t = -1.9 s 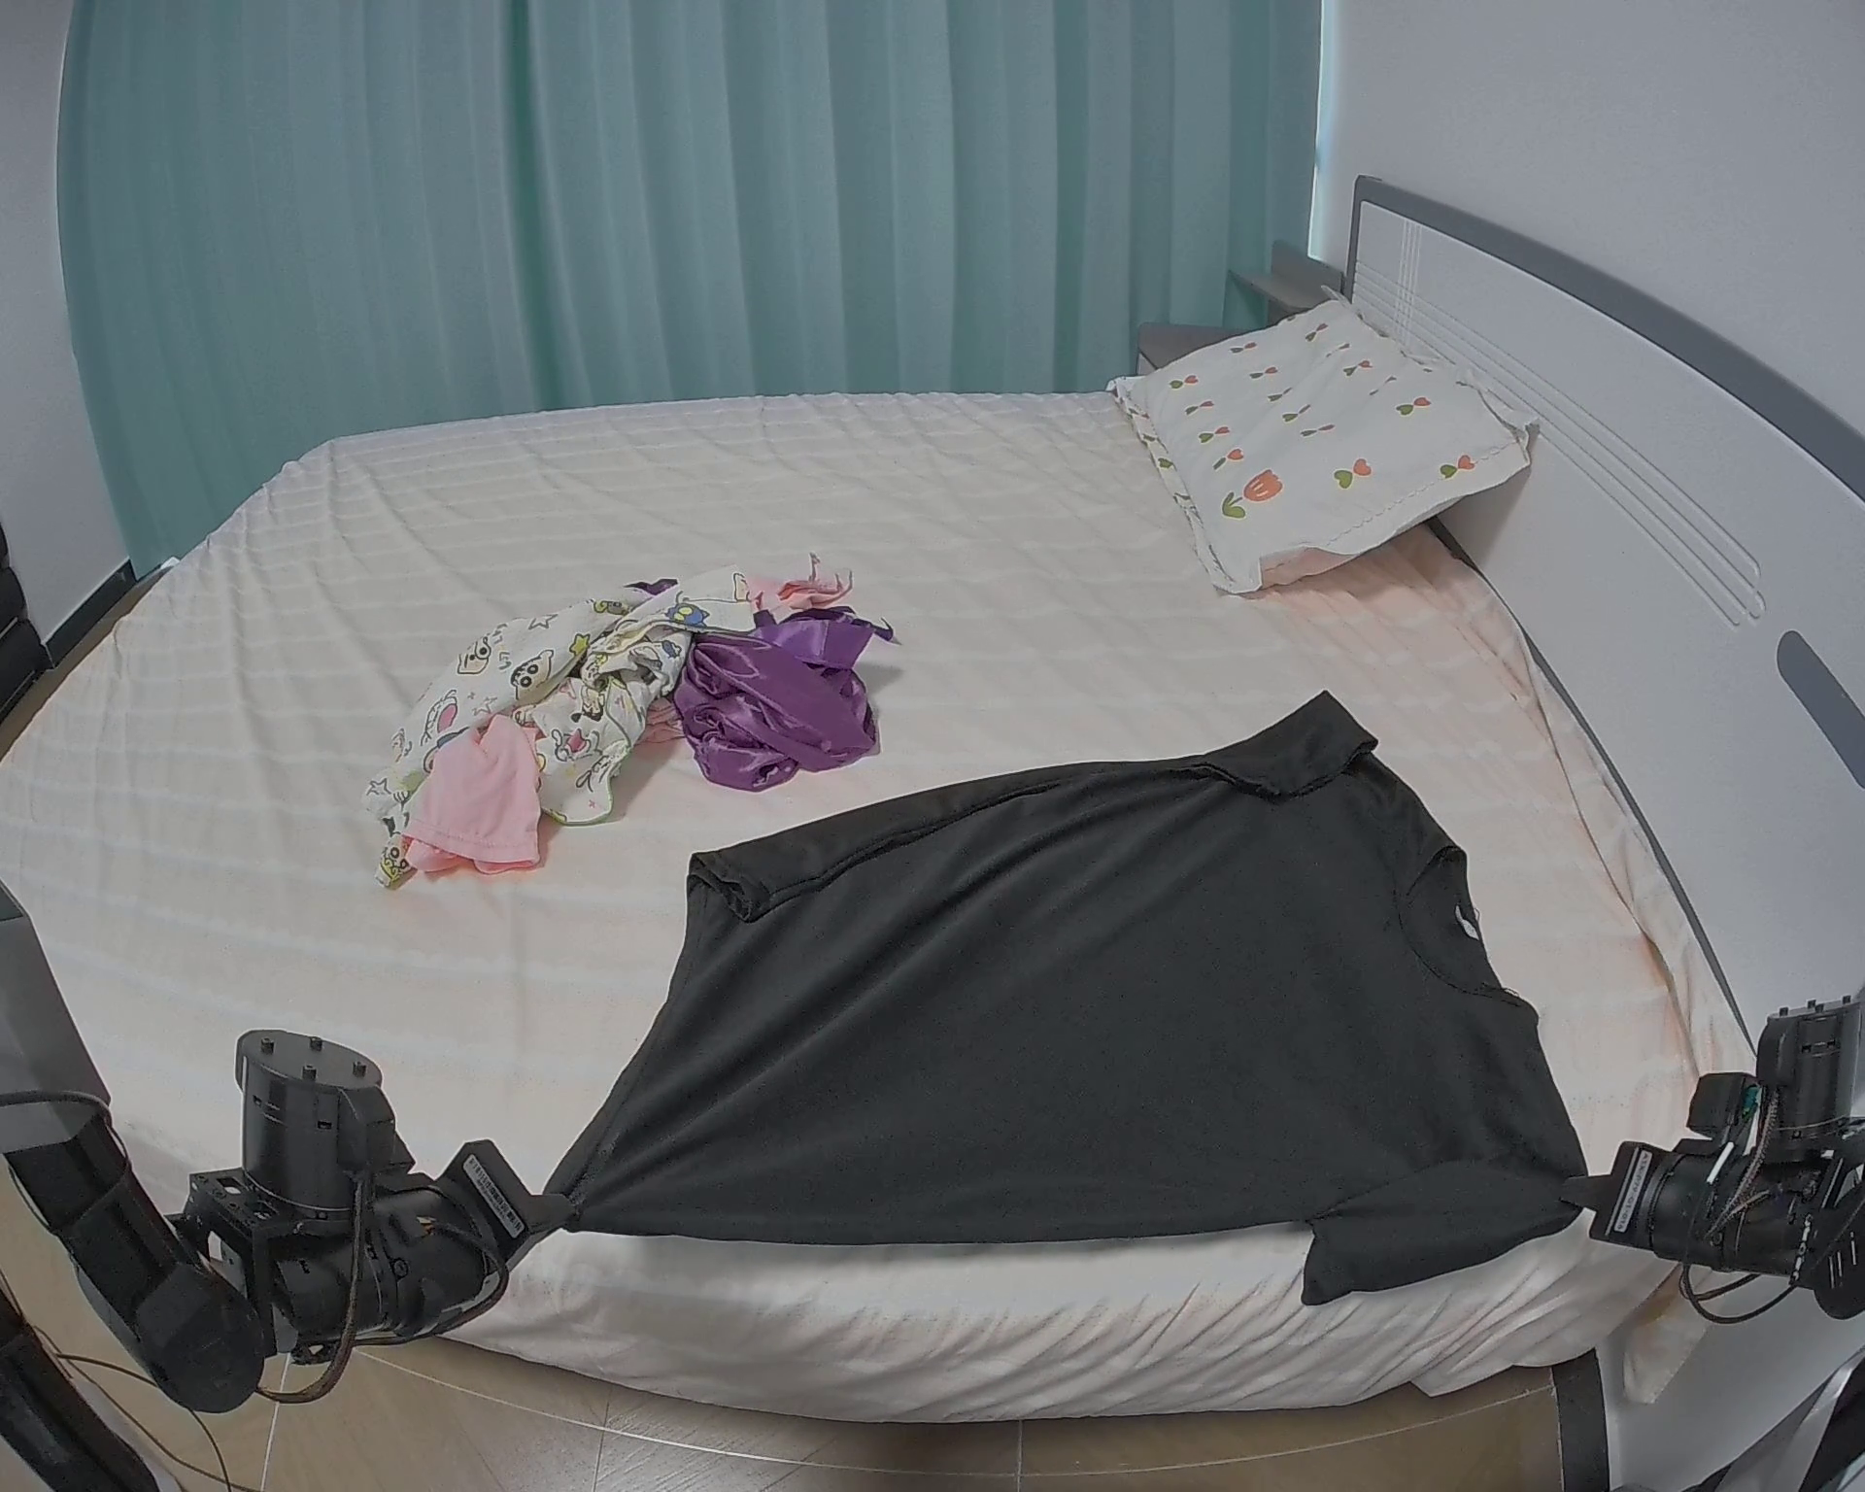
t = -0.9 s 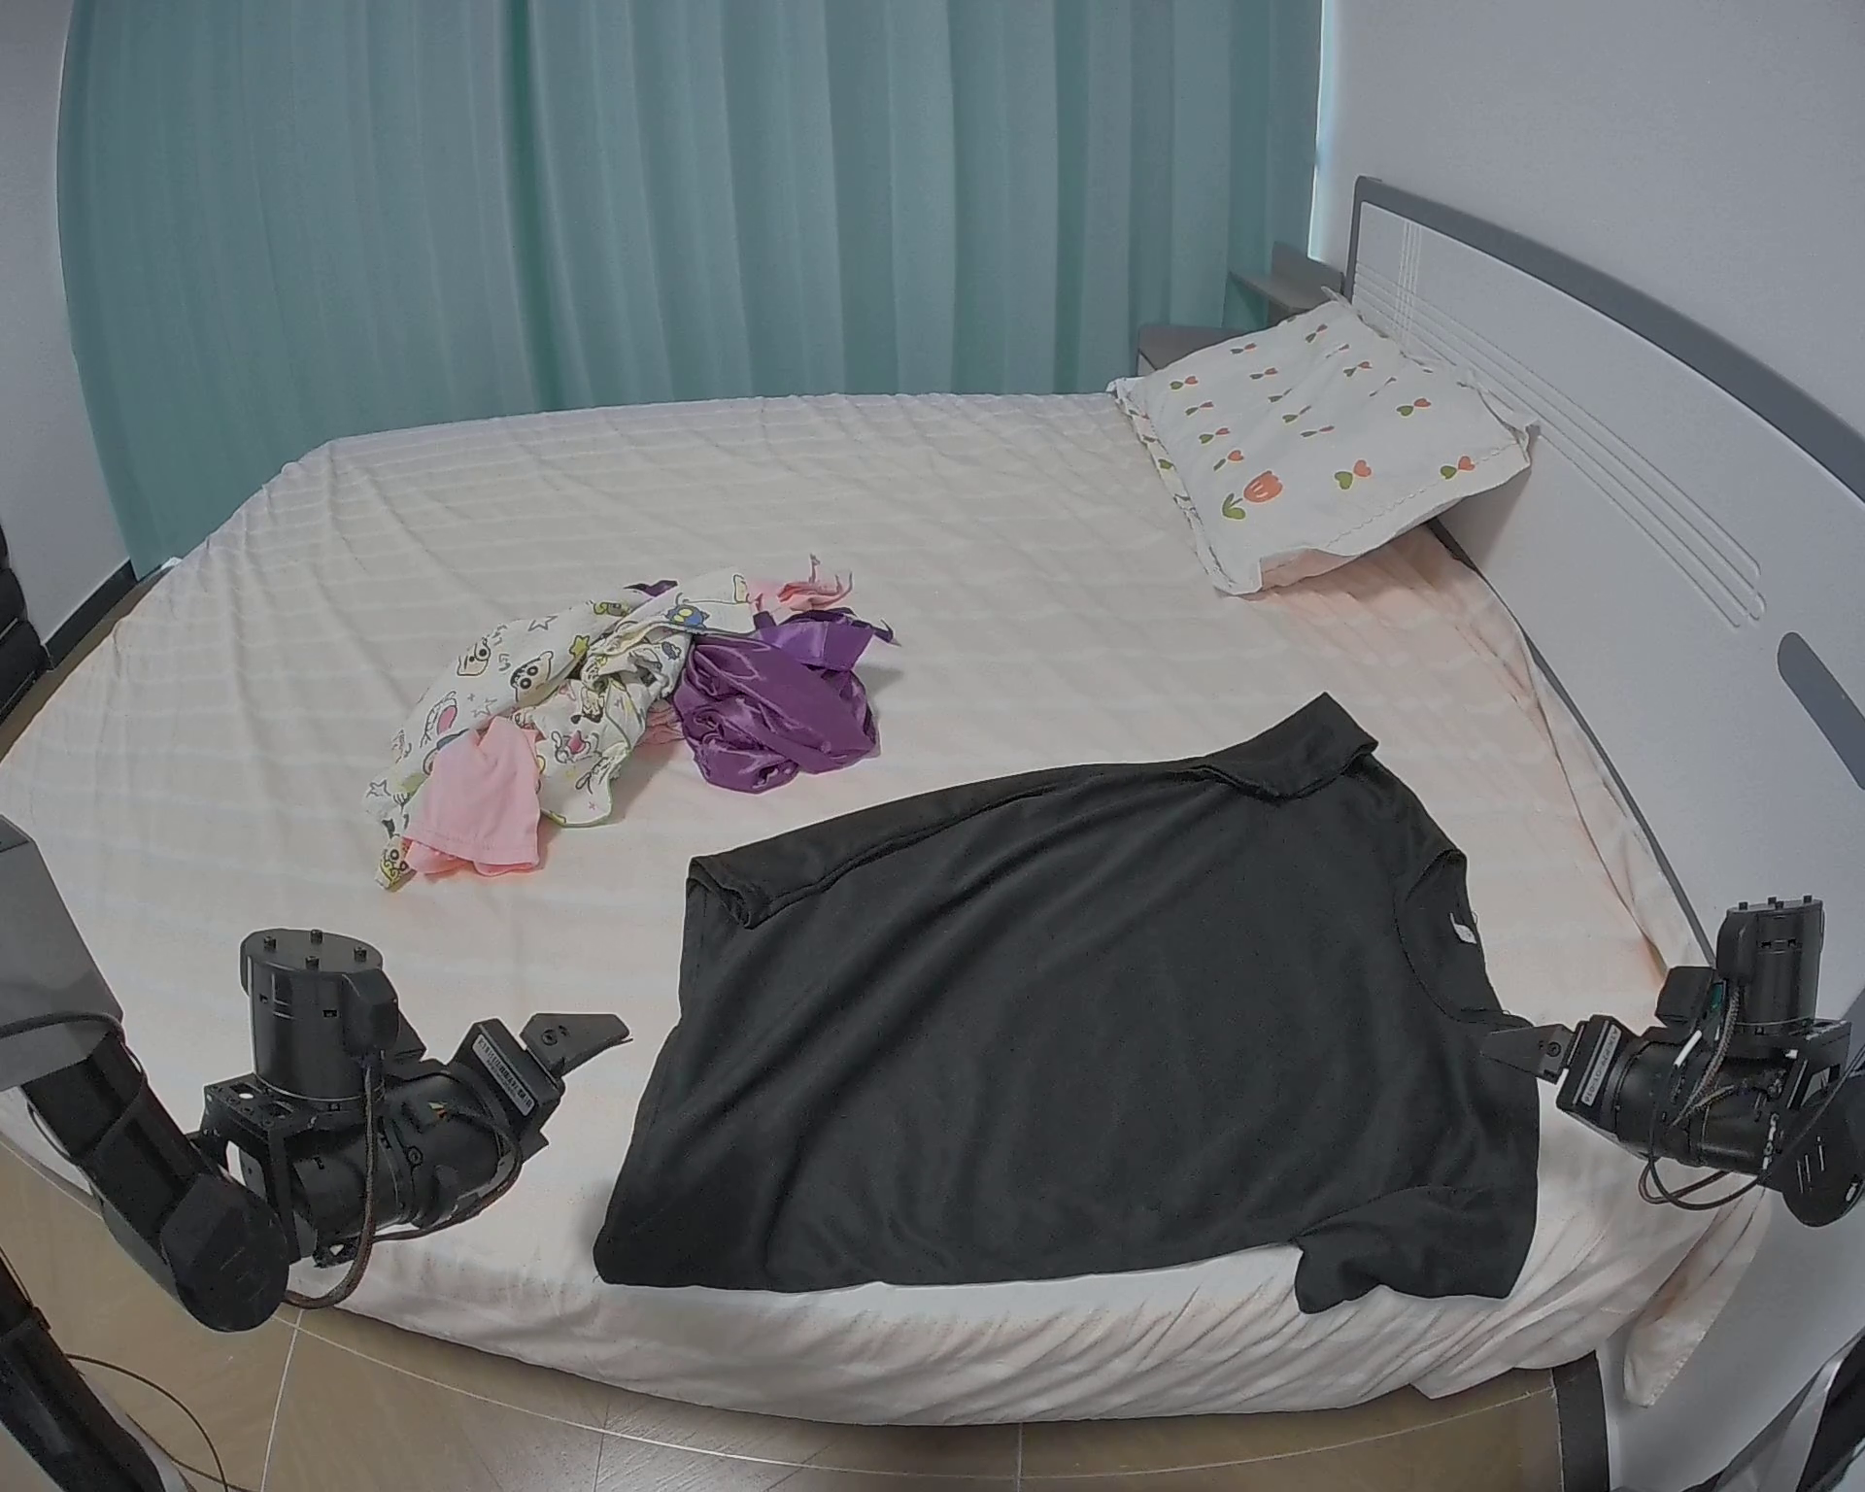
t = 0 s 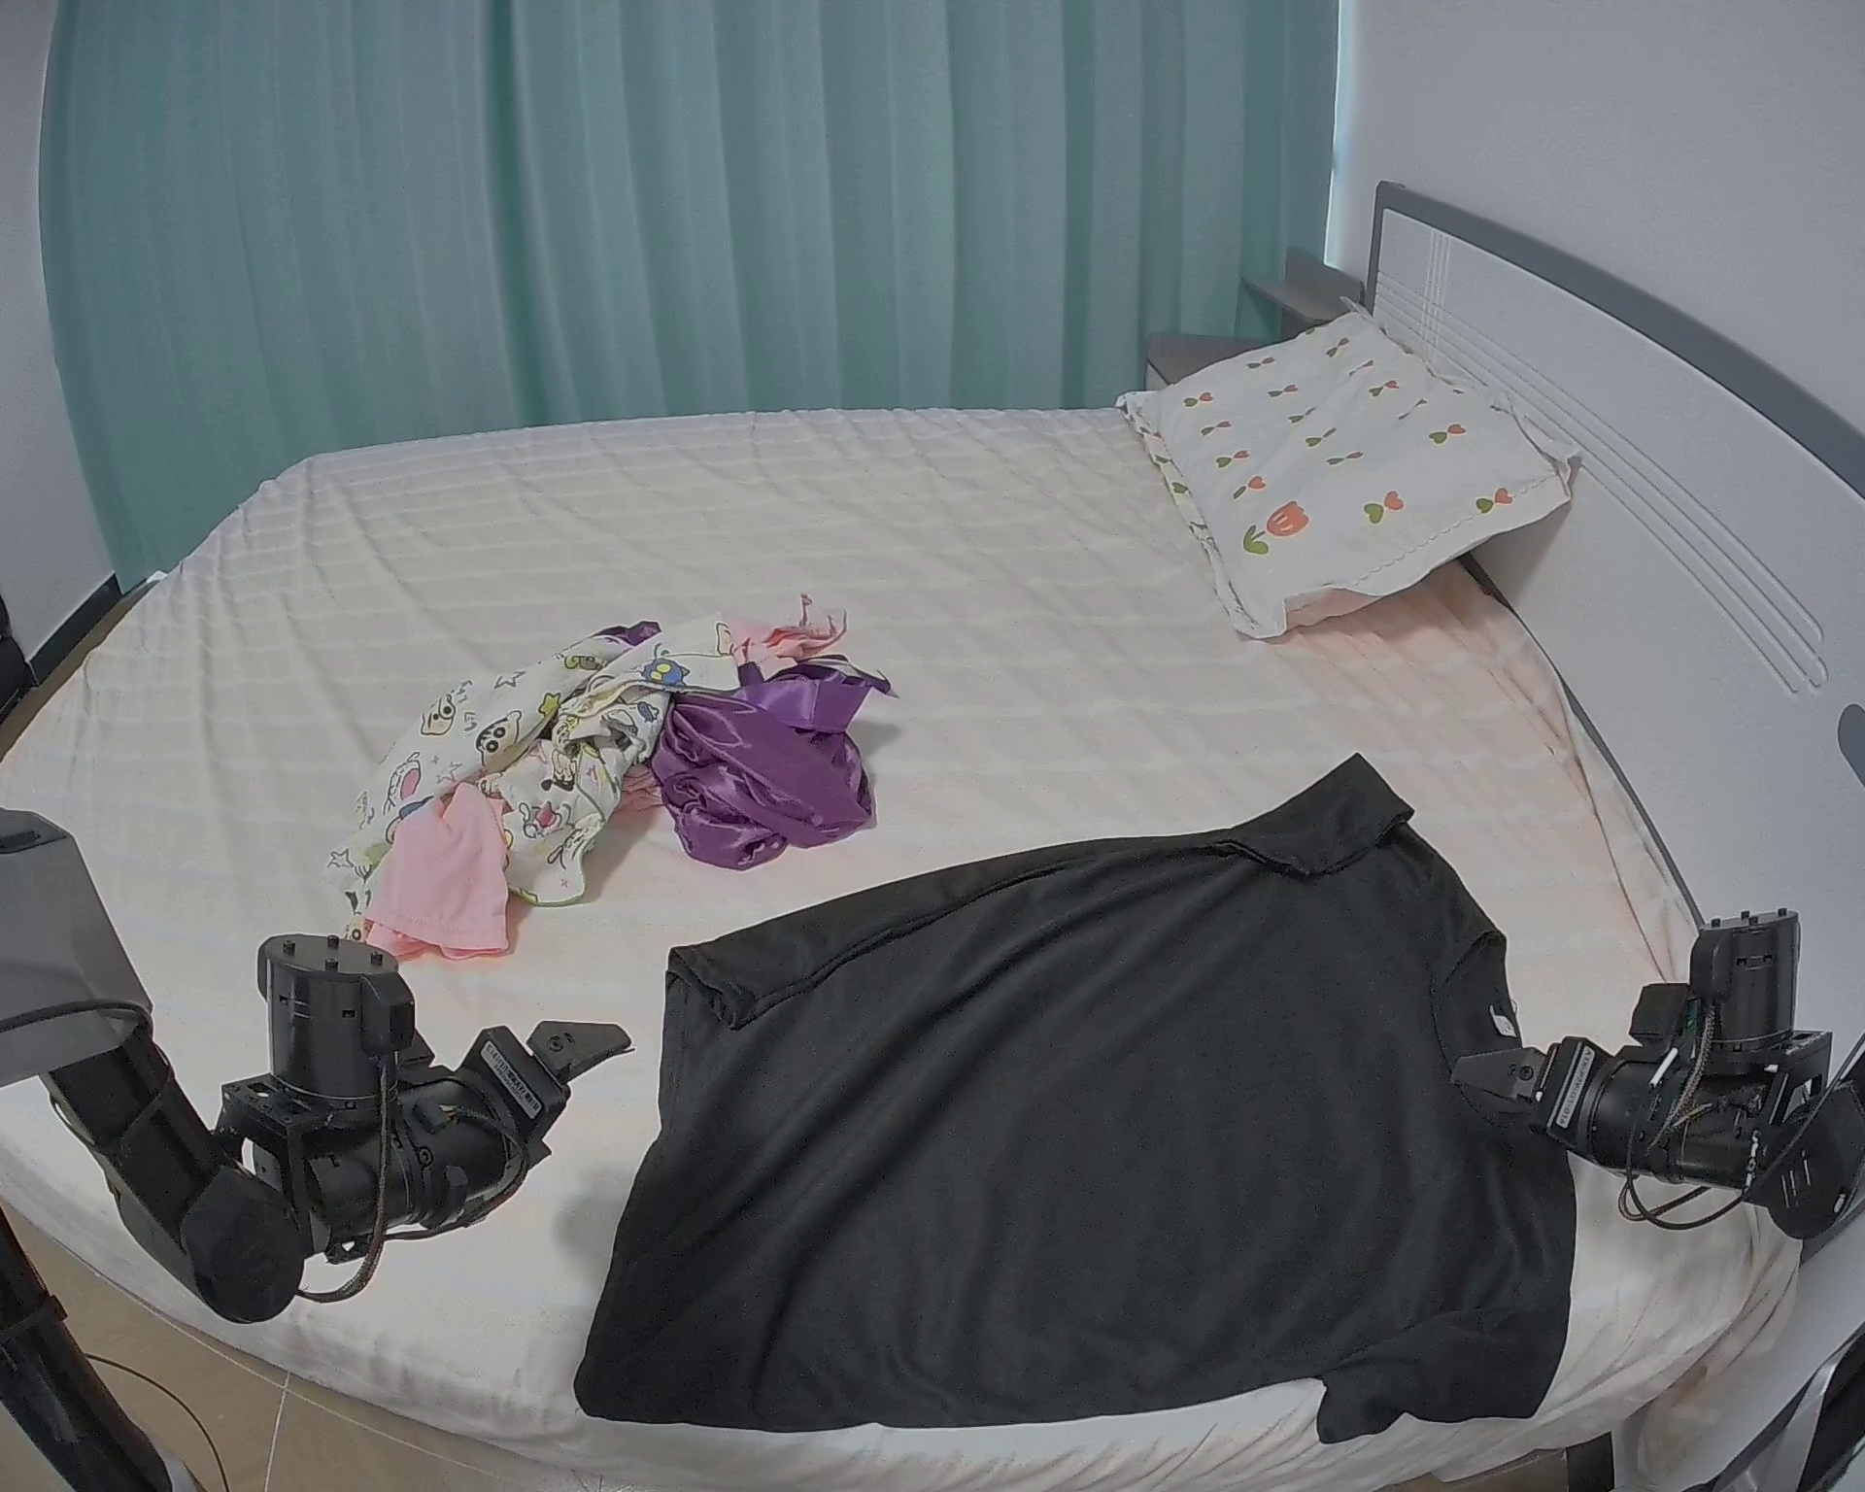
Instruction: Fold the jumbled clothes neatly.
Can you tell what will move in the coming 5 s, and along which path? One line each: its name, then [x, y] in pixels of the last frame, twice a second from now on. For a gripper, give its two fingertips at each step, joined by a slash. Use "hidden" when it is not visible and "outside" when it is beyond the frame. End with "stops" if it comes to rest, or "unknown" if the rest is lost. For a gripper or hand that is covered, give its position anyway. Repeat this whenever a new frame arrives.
black T-shirt: [1101, 1136] [1064, 1148] [1047, 1156] [1040, 1160] [1037, 1154] [1031, 1144] [1026, 1137] [1026, 1140] [1026, 1143] [1025, 1151] [1024, 1166]
robot's left gripper: [547, 1145]/[626, 1041] [553, 1143]/[631, 1038] [596, 1036]/[673, 930] [650, 1035]/[735, 944] [668, 1004]/[693, 980] [627, 898]/[632, 892] [600, 847]/[605, 841] [567, 914]/[637, 822] [542, 935]/[608, 826] [517, 1061]/[582, 941] [482, 1098]/[537, 975]
robot's right gripper: [1461, 1067]/[1549, 1116] [1454, 1072]/[1543, 1119] [1446, 1068]/[1535, 1119] [1443, 1069]/[1533, 1120] [1442, 1075]/[1532, 1126] [1441, 1084]/[1531, 1134] [1434, 1091]/[1526, 1139] [1435, 1080]/[1525, 1131] [1438, 1068]/[1526, 1122] [1439, 1063]/[1525, 1121] [1391, 896]/[1460, 991]

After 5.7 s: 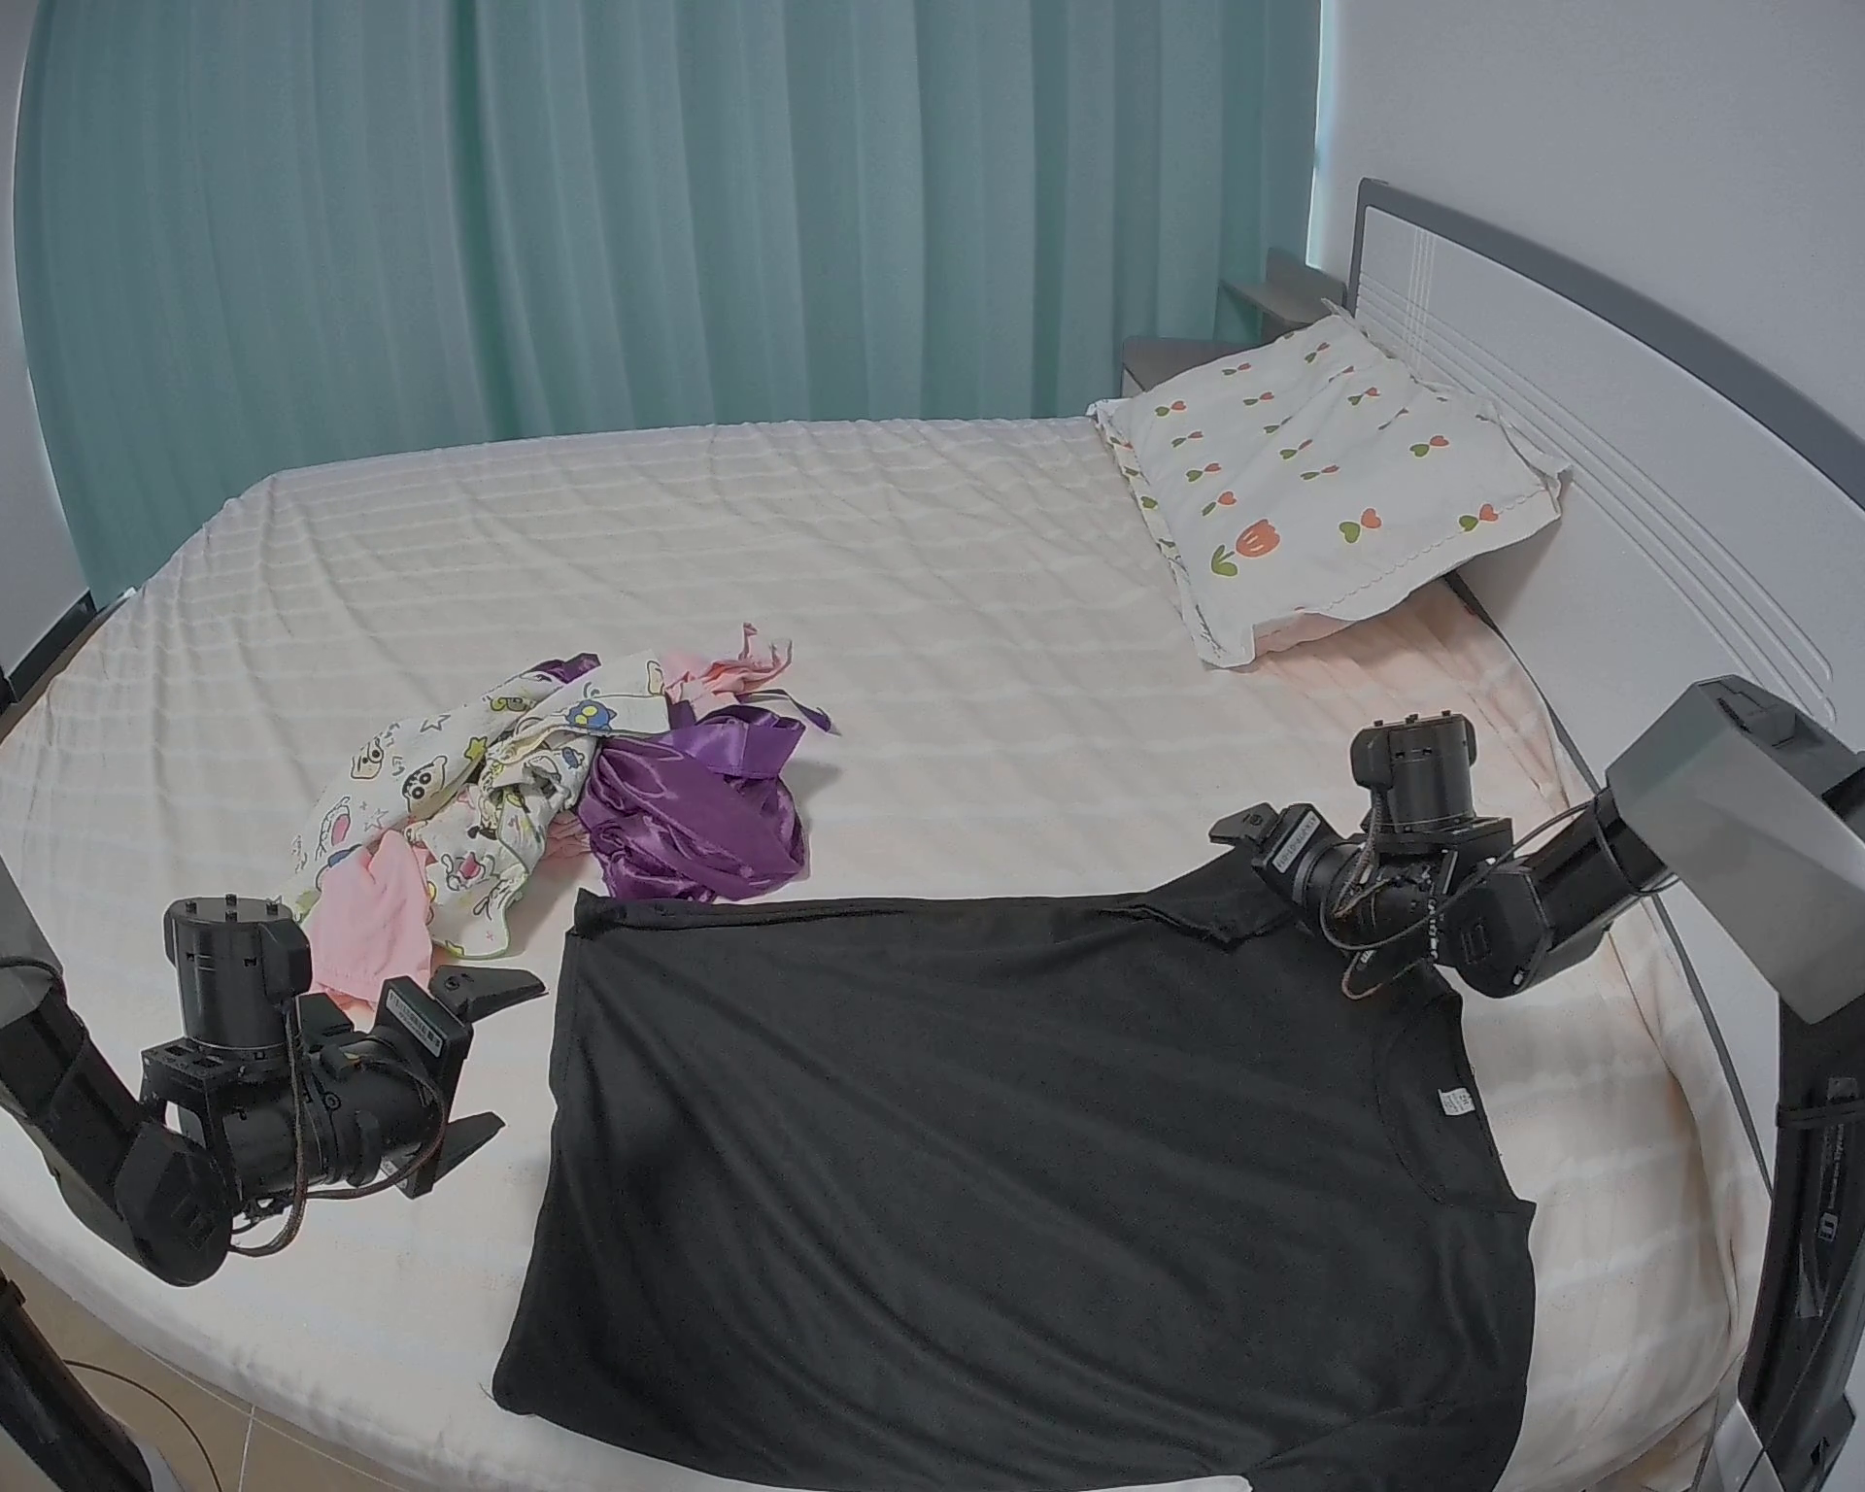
black T-shirt: [1023, 1186] [1023, 1185] [1023, 1180] [1023, 1180] [1023, 1180] [1023, 1180] [1023, 1180] [1023, 1180] [1023, 1161] [1023, 1129] [1023, 1097]
robot's left gripper: [499, 1117]/[540, 987] [504, 1137]/[544, 1010] [504, 1144]/[546, 1017] [506, 1147]/[547, 1021] [506, 1147]/[548, 1021] [506, 1148]/[548, 1022] [505, 1148]/[547, 1022] [503, 1145]/[545, 1019] [503, 1146]/[544, 1019] [500, 1149]/[541, 1022] [483, 1144]/[526, 1023]
robot's right gripper: [1220, 832]/[1302, 919] [1195, 827]/[1275, 910] [1207, 678]/[1276, 766] [1216, 700]/[1283, 785] [1197, 731]/[1268, 816] [1126, 775]/[1211, 851] [1127, 764]/[1215, 837] [1169, 811]/[1174, 815] [1180, 789]/[1185, 793] [1177, 789]/[1270, 859] [1289, 892]/[1377, 980]

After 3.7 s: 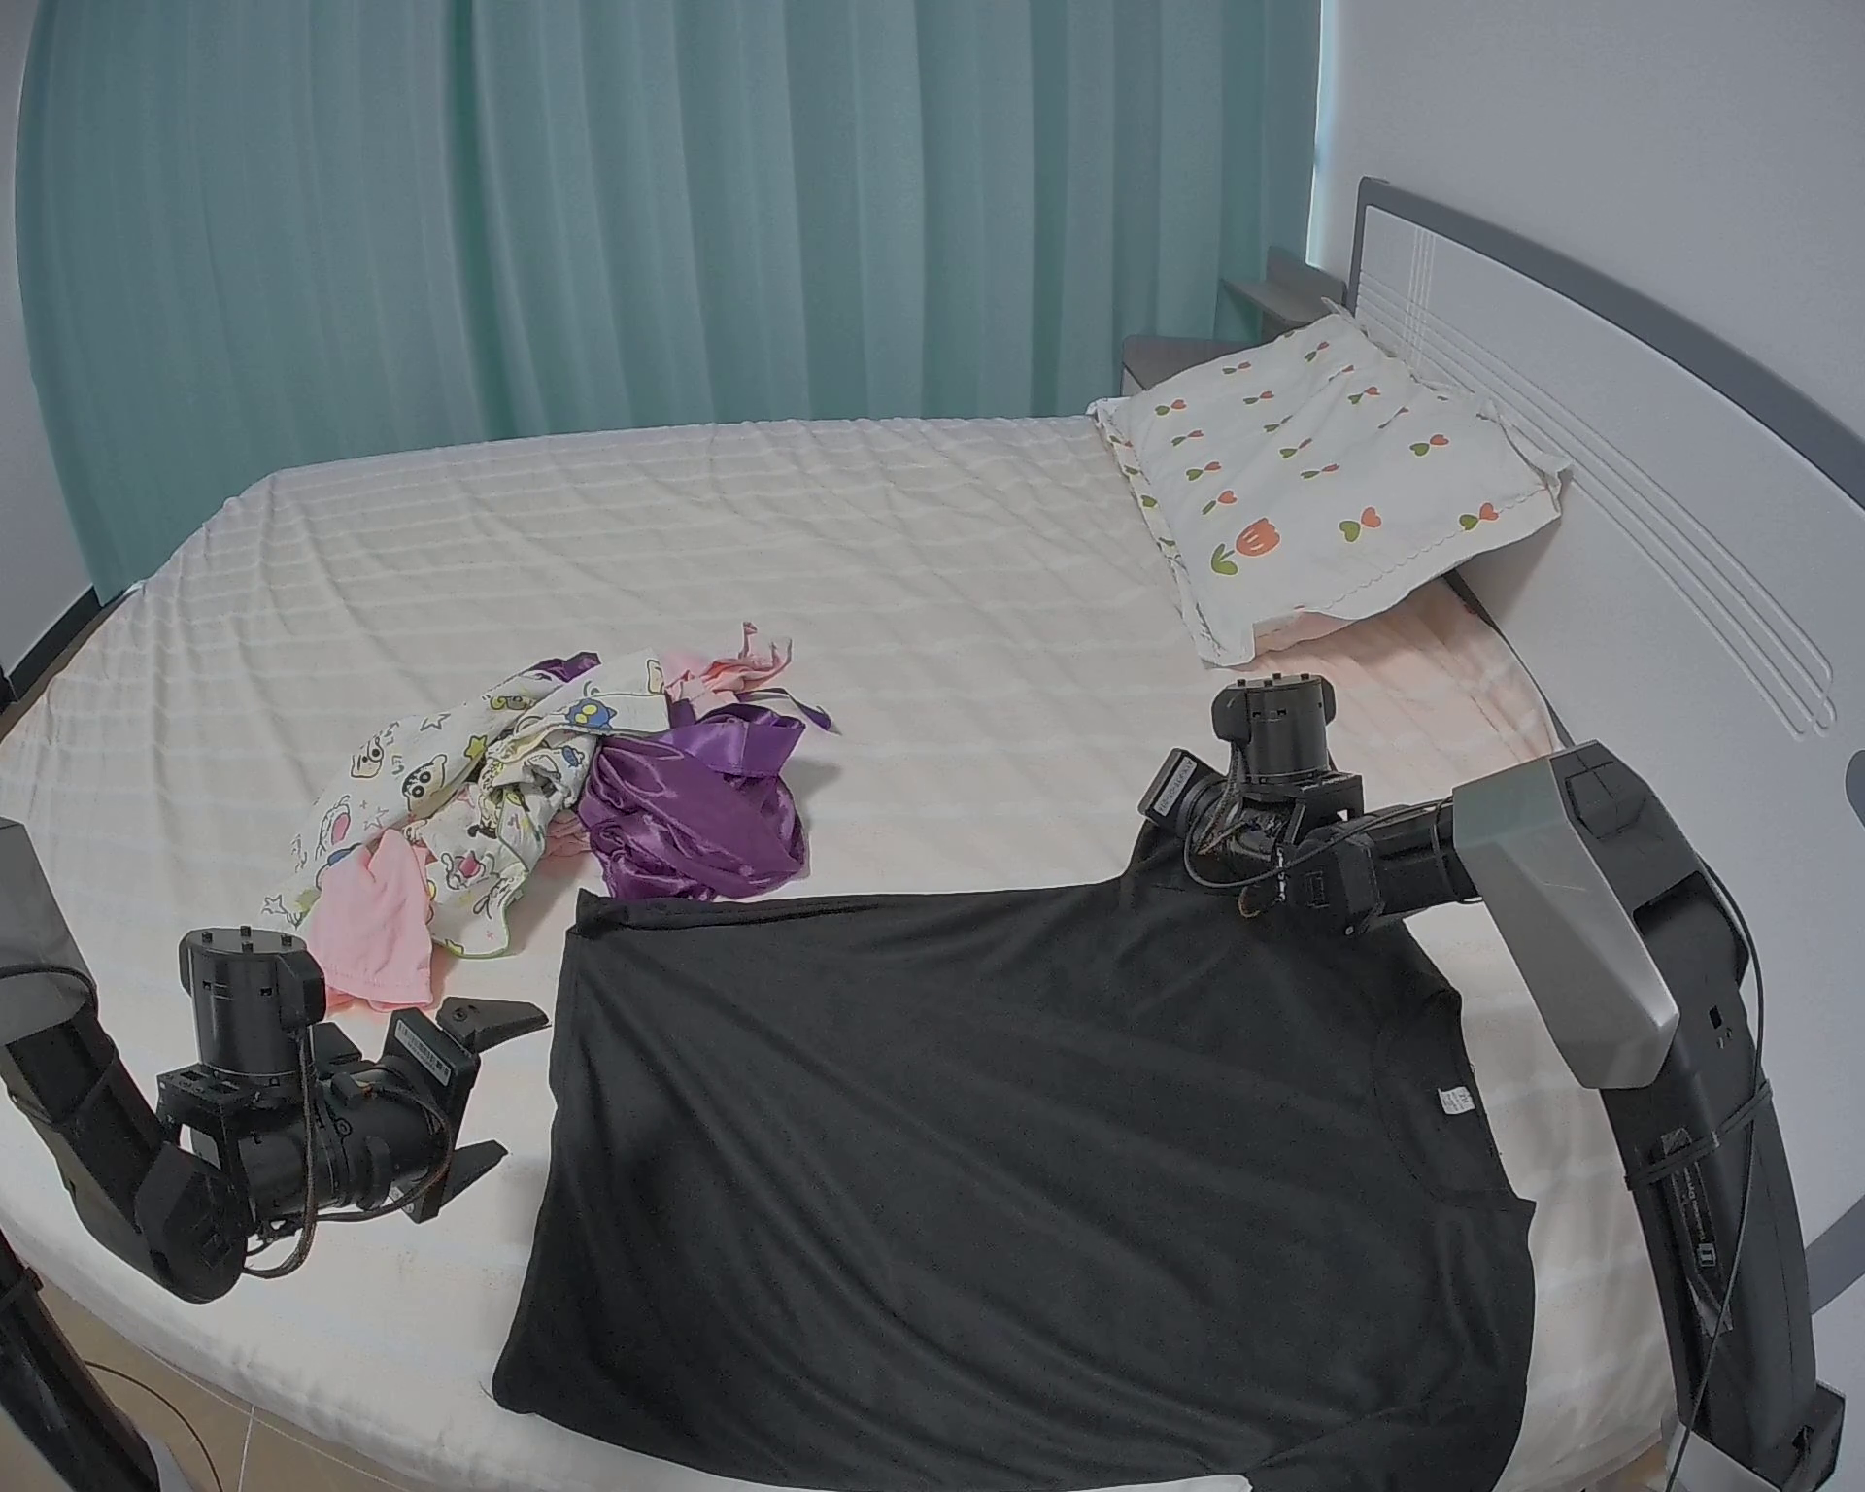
black T-shirt: [1023, 1180] [1023, 1148] [1023, 1116] [1023, 1084] [1025, 989] [1028, 953] stops
robot's left gripper: [503, 1145]/[544, 1019] [502, 1147]/[544, 1020] [497, 1149]/[537, 1024] [475, 1165]/[524, 1051] [500, 1238]/[559, 1136] [557, 1159]/[618, 1056] [589, 1117]/[615, 1075] [551, 1156]/[556, 1150] stops
robot's right gripper: [1170, 799]/[1175, 803] [1183, 790]/[1207, 807] [1213, 825]/[1306, 902] [1350, 952]/[1428, 1048] [1394, 1011]/[1457, 1113] [1395, 1013]/[1457, 1116] [1392, 1019]/[1456, 1120] [1387, 1068]/[1458, 1159] [1371, 1089]/[1441, 1170] [1401, 1107]/[1470, 1176] [1433, 1117]/[1436, 1120]

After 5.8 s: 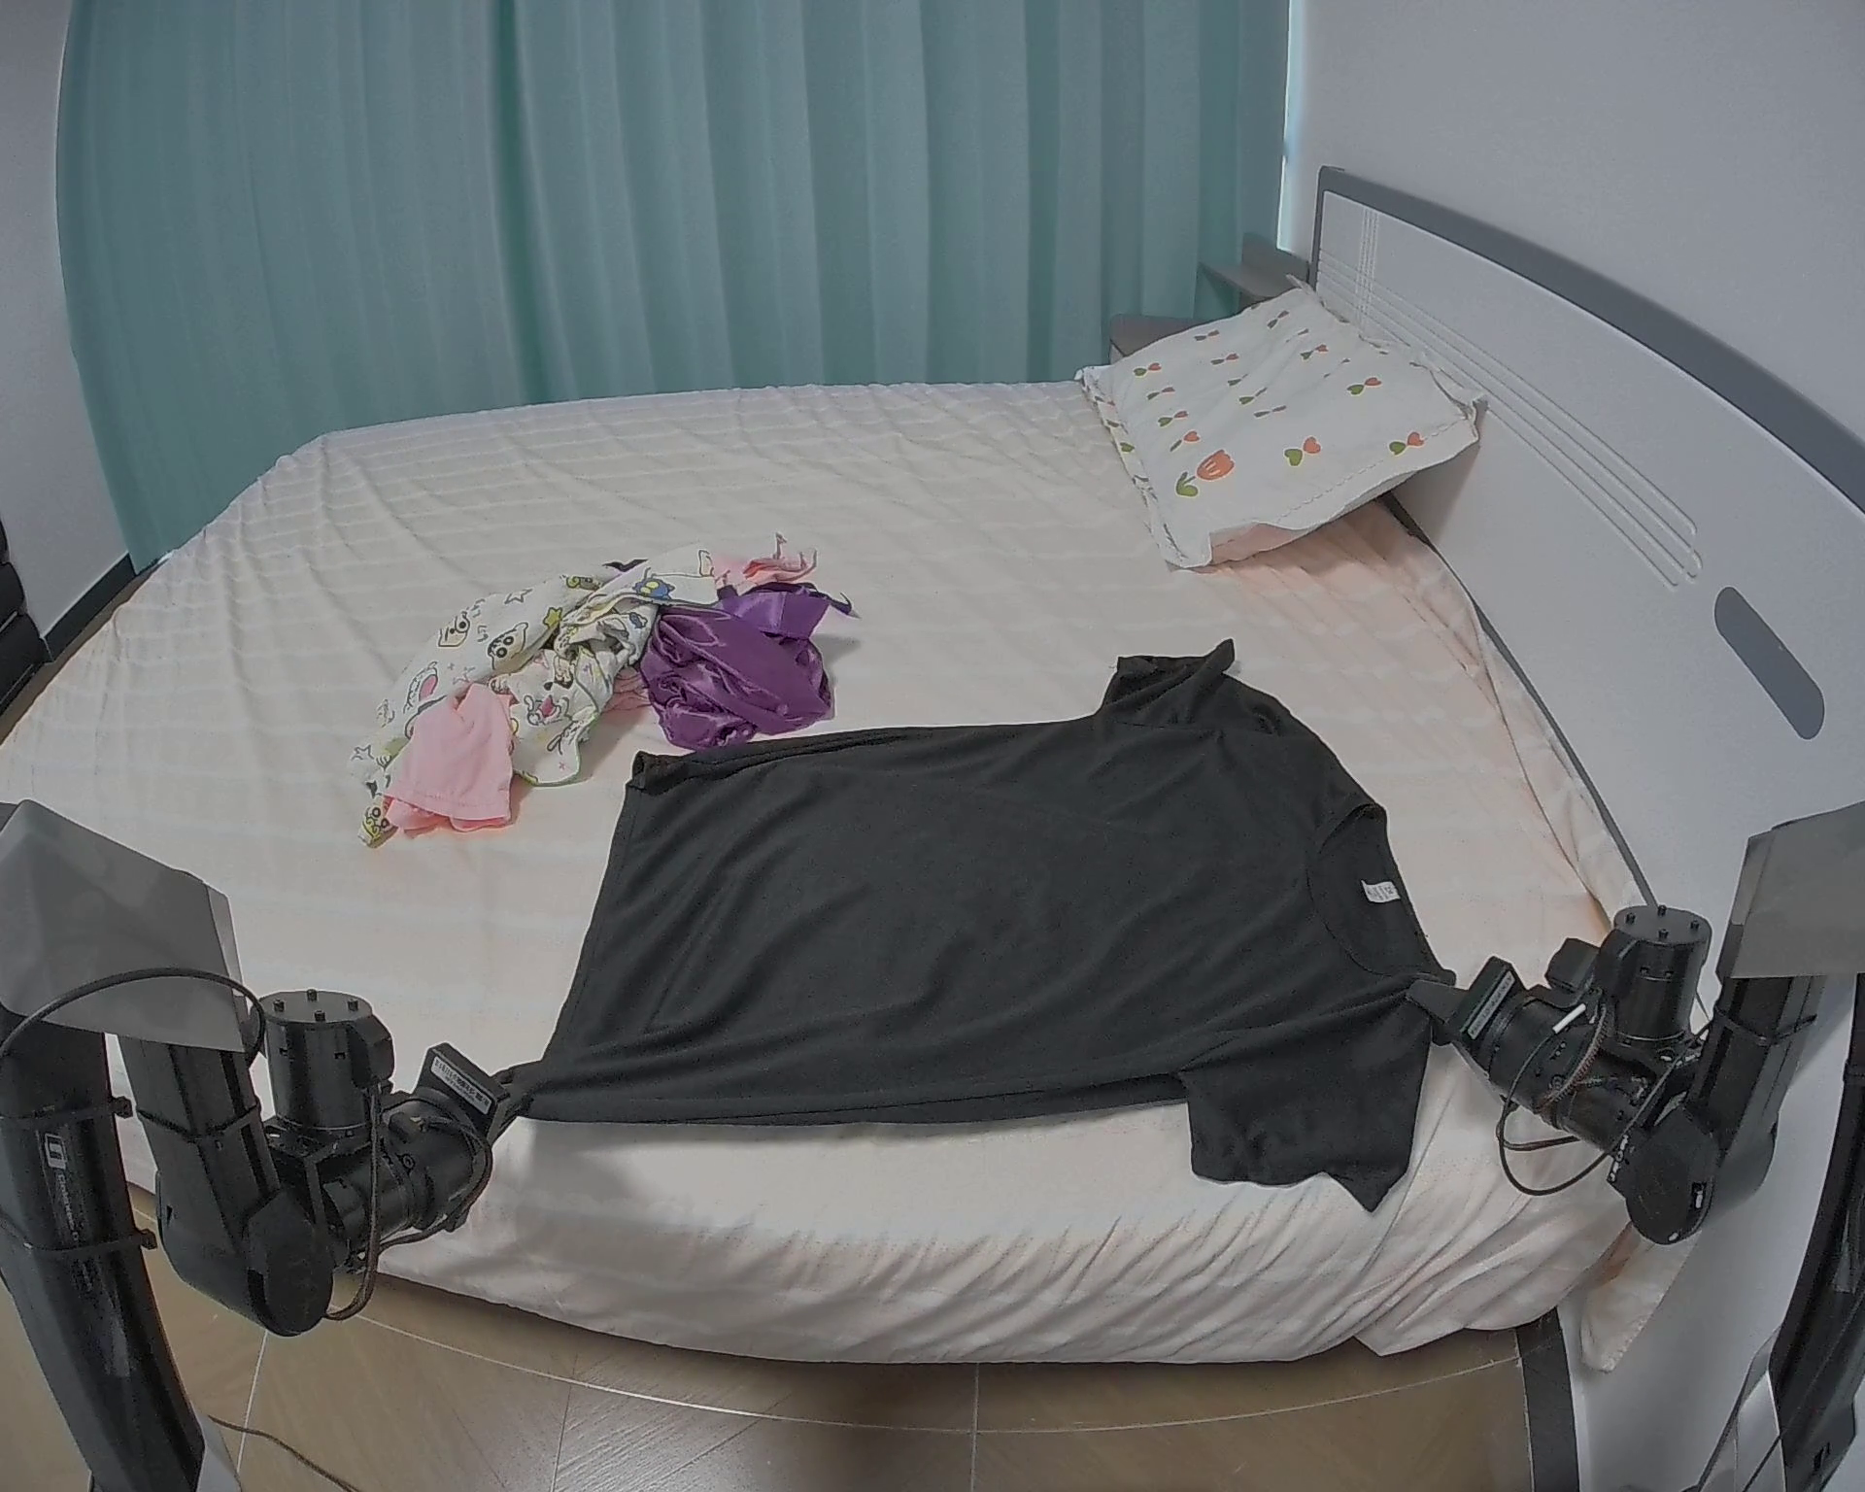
robot's right gripper: [1417, 988]/[1421, 992] [1416, 953]/[1469, 1027] [1356, 1104]/[1424, 1166] [1335, 1066]/[1406, 1120] [1357, 1041]/[1369, 1050] [1357, 1010]/[1368, 1018] [1362, 1007]/[1427, 1063] [1365, 1066]/[1426, 1146] [1334, 1069]/[1396, 1148] [1321, 1074]/[1373, 1135] [1379, 1150]/[1383, 1155]

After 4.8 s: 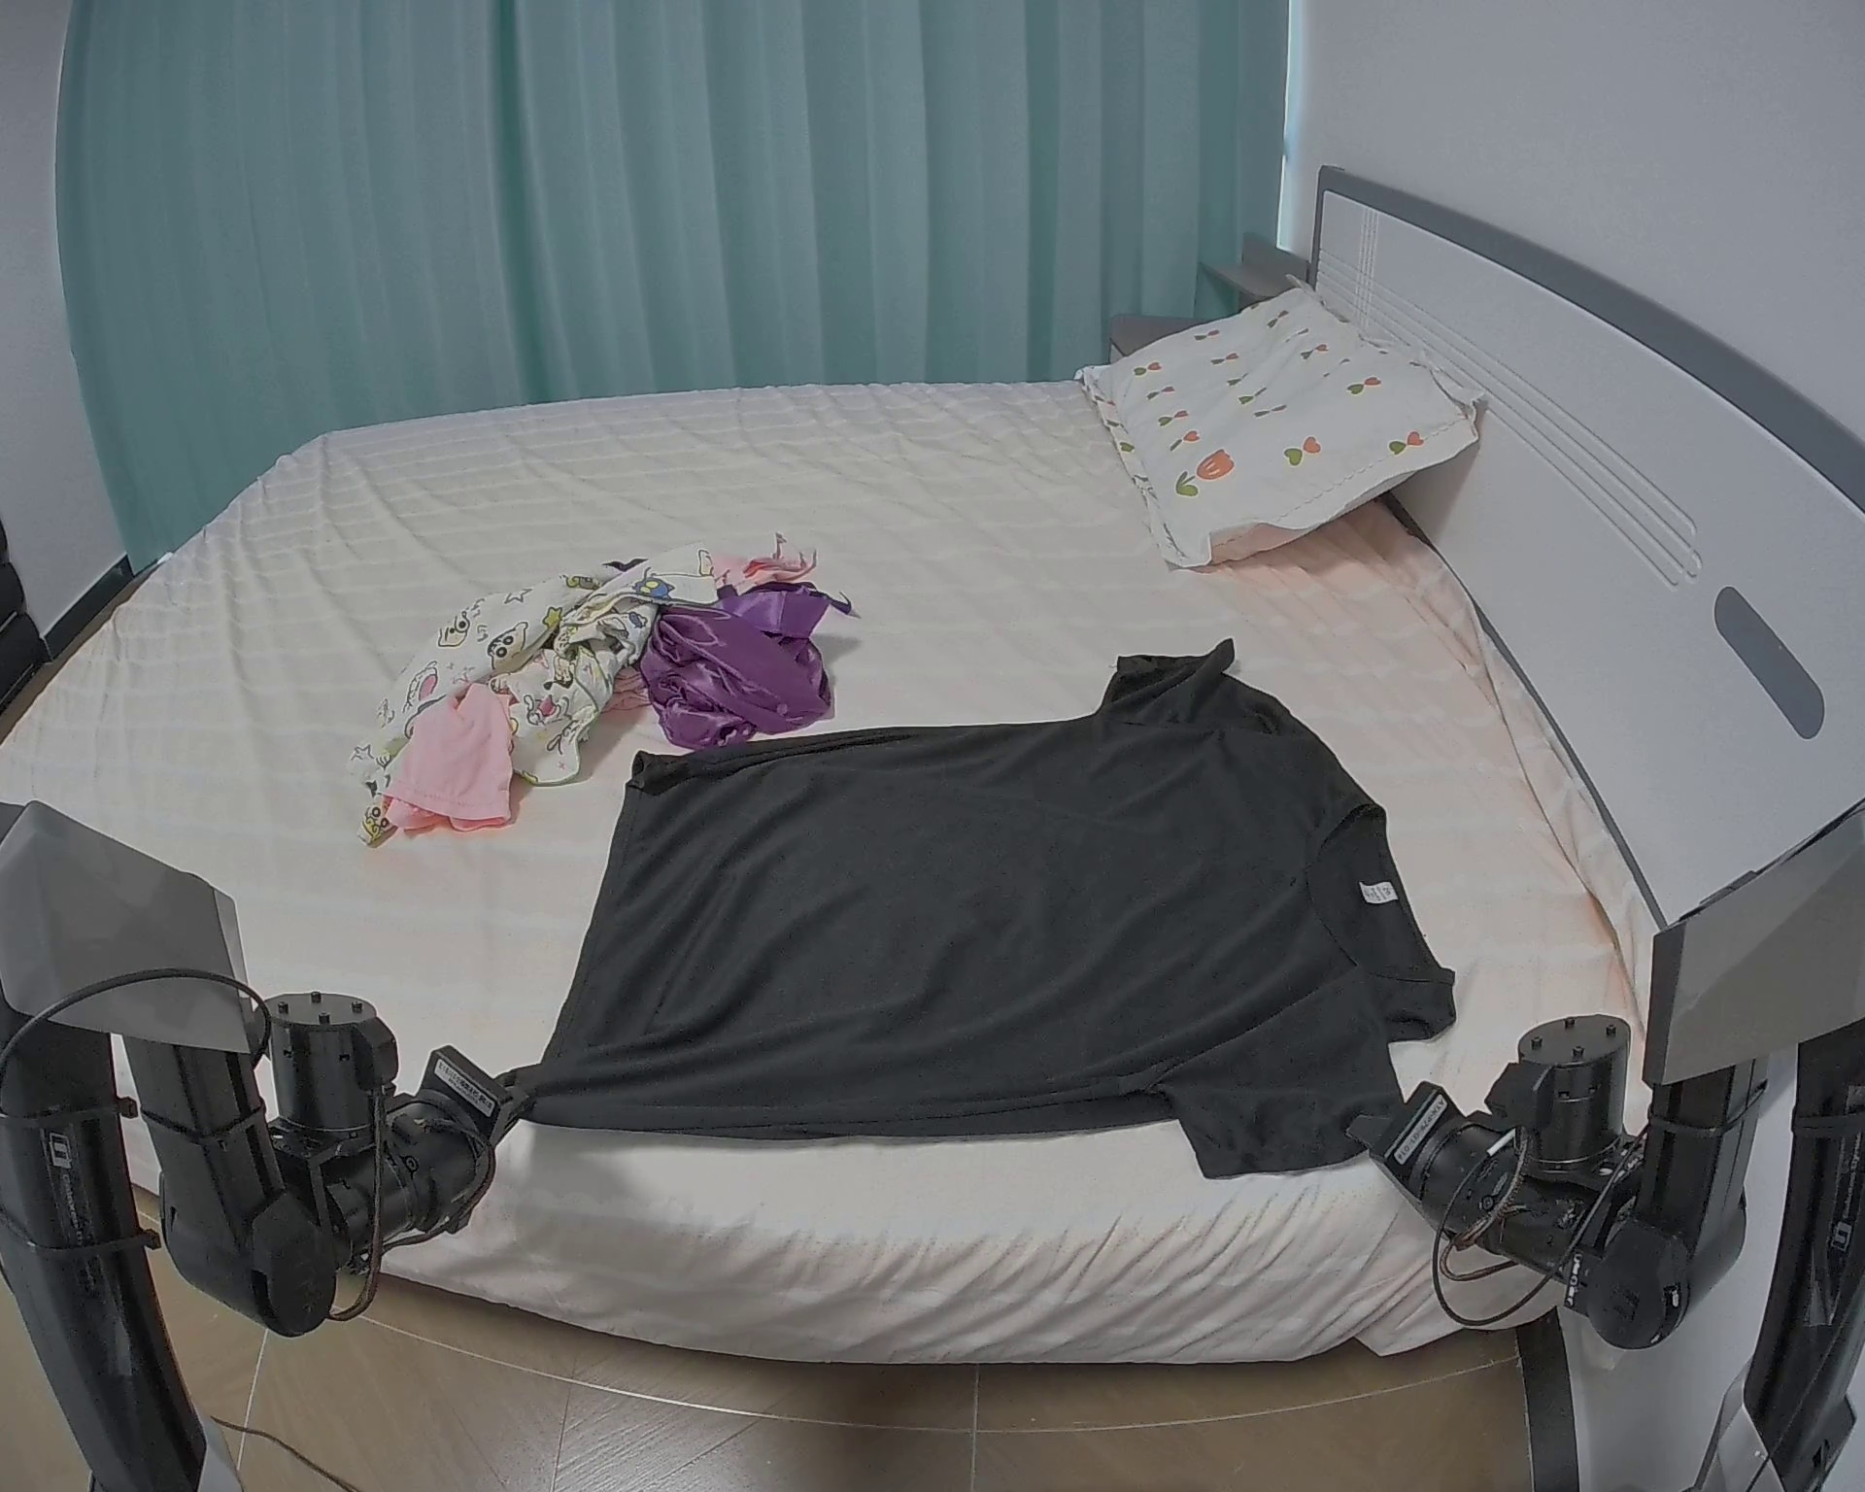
black T-shirt: [1017, 930] [1017, 941] [1012, 966] [1007, 972] [1003, 968] [1007, 923] [1013, 907] [1009, 903] [1005, 901] [1006, 910] [1007, 943]
robot's left gripper: [520, 1104]/[523, 1097] [507, 1101]/[510, 1094] [493, 1152]/[498, 1146] [466, 1156]/[472, 1151] [459, 1143]/[464, 1137] [454, 1088]/[458, 1082] [481, 1061]/[486, 1054] [514, 981]/[517, 974] [539, 955]/[544, 940] [518, 986]/[551, 864] [482, 1066]/[522, 939]
robot's right gripper: [1357, 1123]/[1362, 1127] [1410, 1161]/[1414, 1166] [1420, 1213]/[1425, 1216] [1433, 1237]/[1439, 1240] [1439, 1234]/[1444, 1237] [1446, 1037]/[1451, 1041] [1419, 858]/[1423, 863] [1365, 824]/[1369, 828] [1357, 827]/[1361, 832] [1343, 808]/[1407, 882] [1414, 899]/[1462, 999]

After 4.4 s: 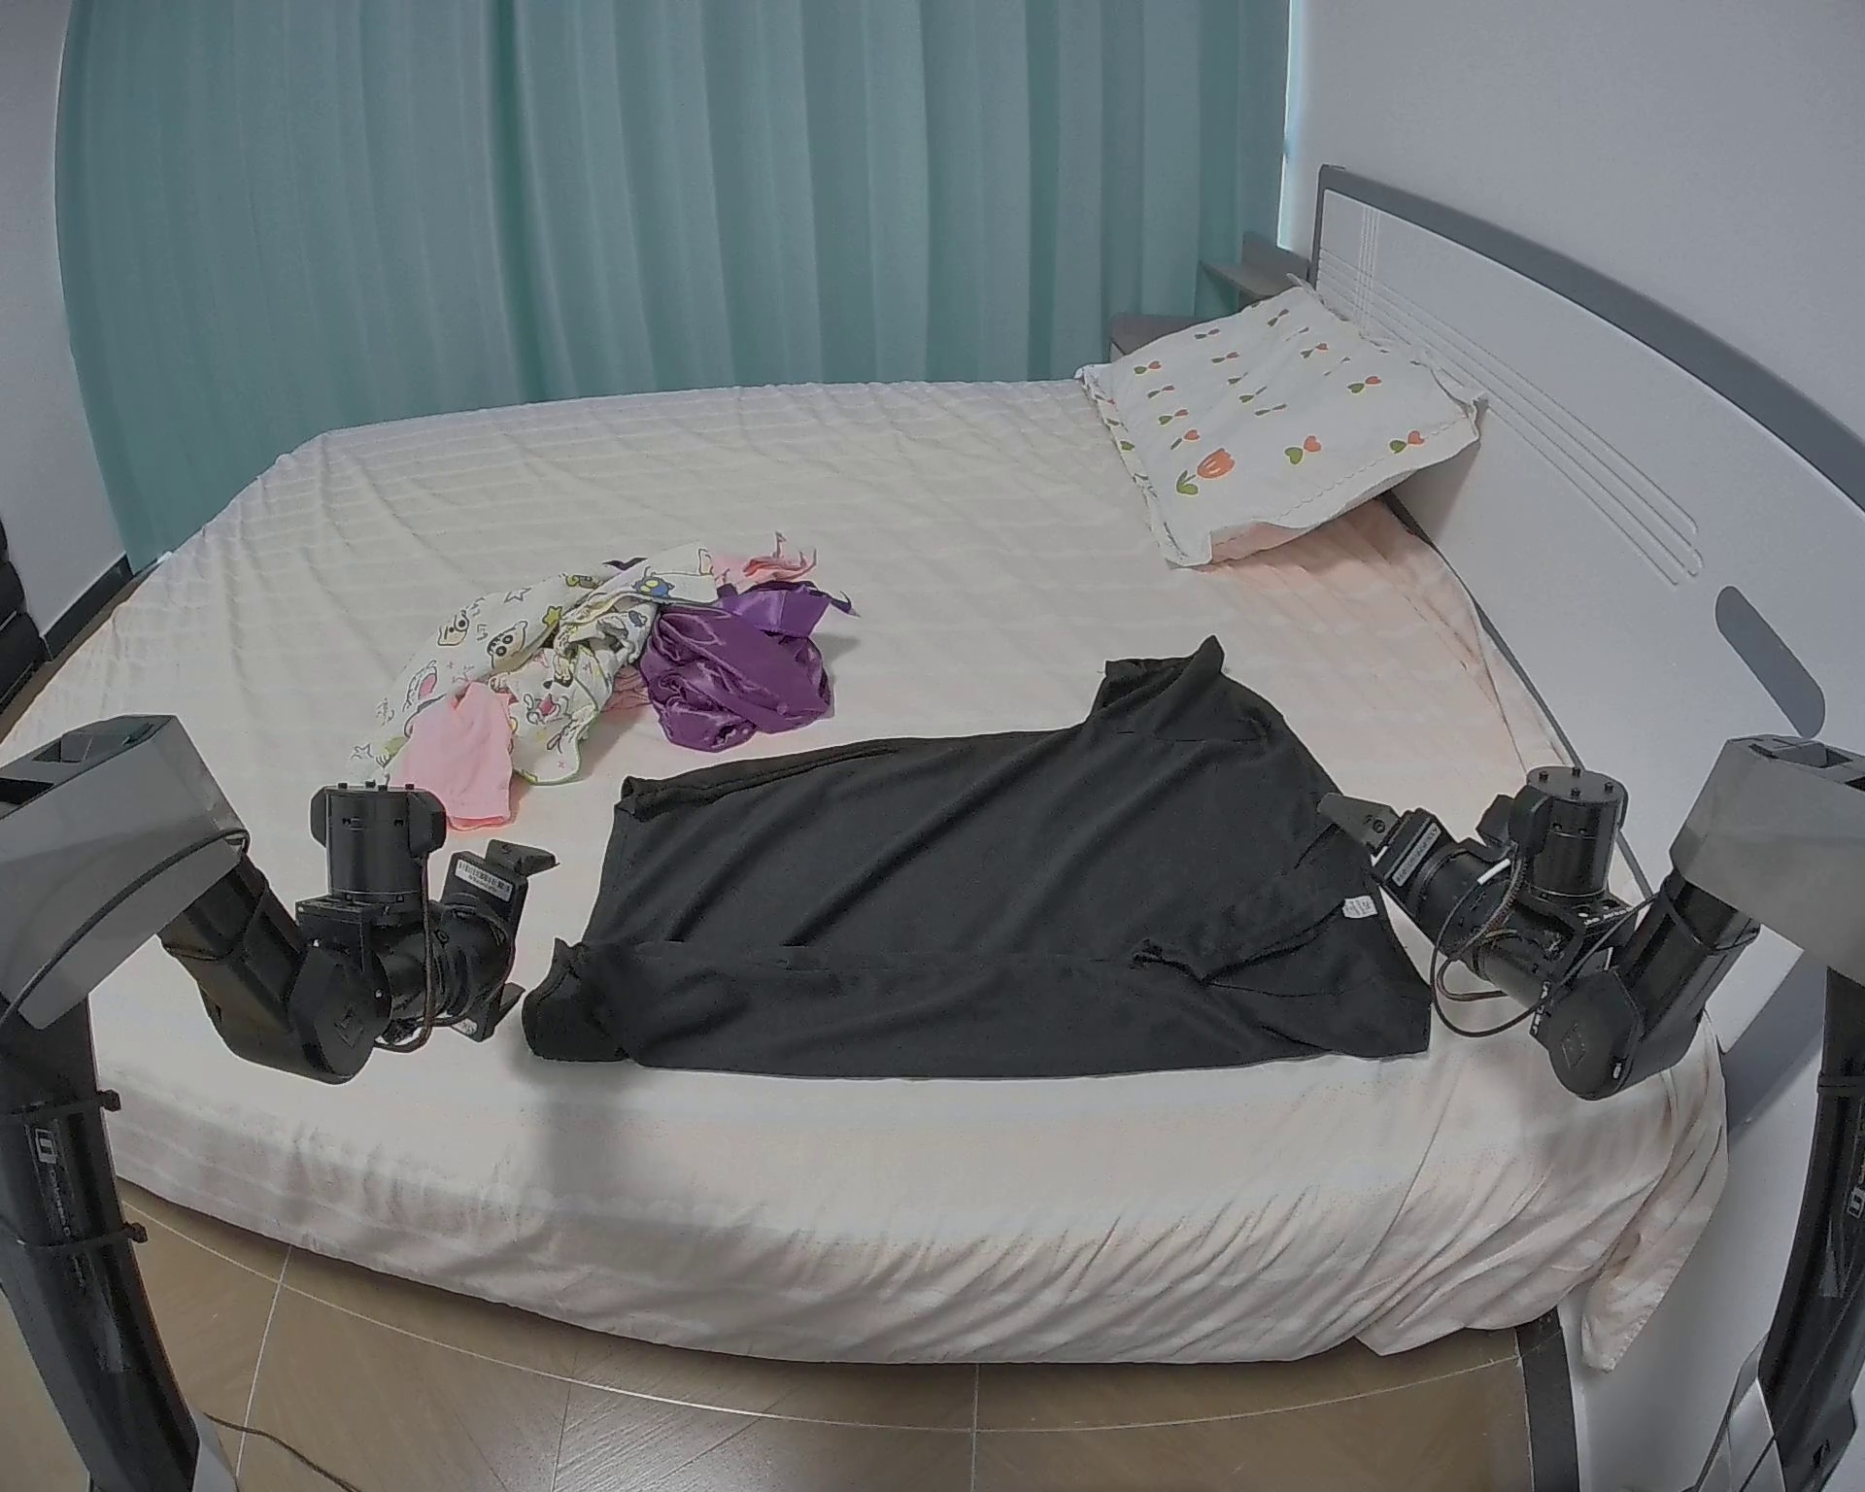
black T-shirt: [1005, 903] [1006, 937] [1007, 970] [1010, 1013] [1013, 1036] [1079, 1042] [1100, 1057] [1103, 1086] stops
robot's left gripper: [523, 986]/[555, 864] [483, 1039]/[524, 914] [483, 1098]/[520, 968] [485, 1100]/[524, 970] [484, 1102]/[521, 972] [482, 1107]/[519, 978] [547, 1063]/[595, 937] [581, 1053]/[632, 932] [641, 992]/[700, 878] [704, 1010]/[773, 904] [674, 916]/[737, 815]
robot's right gripper: [1331, 802]/[1396, 874] [1399, 882]/[1454, 974] [1397, 932]/[1444, 1035] [1393, 943]/[1442, 1045] [1394, 947]/[1443, 1048] [1393, 947]/[1444, 1047] [1398, 946]/[1449, 1045] [1394, 950]/[1445, 1049] [1393, 951]/[1444, 1050] [1393, 952]/[1444, 1051] [1386, 970]/[1439, 1067]

